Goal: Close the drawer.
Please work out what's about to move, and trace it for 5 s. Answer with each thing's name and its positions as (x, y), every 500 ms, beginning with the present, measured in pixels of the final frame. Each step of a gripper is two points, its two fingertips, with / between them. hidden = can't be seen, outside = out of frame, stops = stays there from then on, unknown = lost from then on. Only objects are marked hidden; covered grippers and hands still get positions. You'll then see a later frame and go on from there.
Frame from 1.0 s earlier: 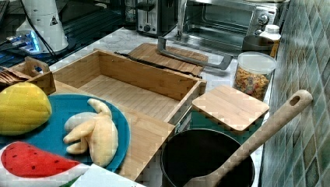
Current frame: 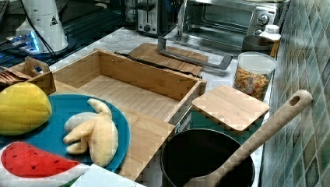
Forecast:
wooden drawer with black handle: (129, 93) (129, 93) (129, 93) (129, 93) (127, 94) (123, 97) (109, 108) (96, 118) (84, 128) (74, 135) (74, 135)
black robot gripper: outside outside outside (158, 67)/(160, 66) (157, 69)/(160, 68) (154, 73)/(157, 72) (142, 83)/(144, 82) (129, 91)/(132, 89) (117, 97)/(120, 95) (107, 102)/(110, 100) (107, 102)/(110, 100)

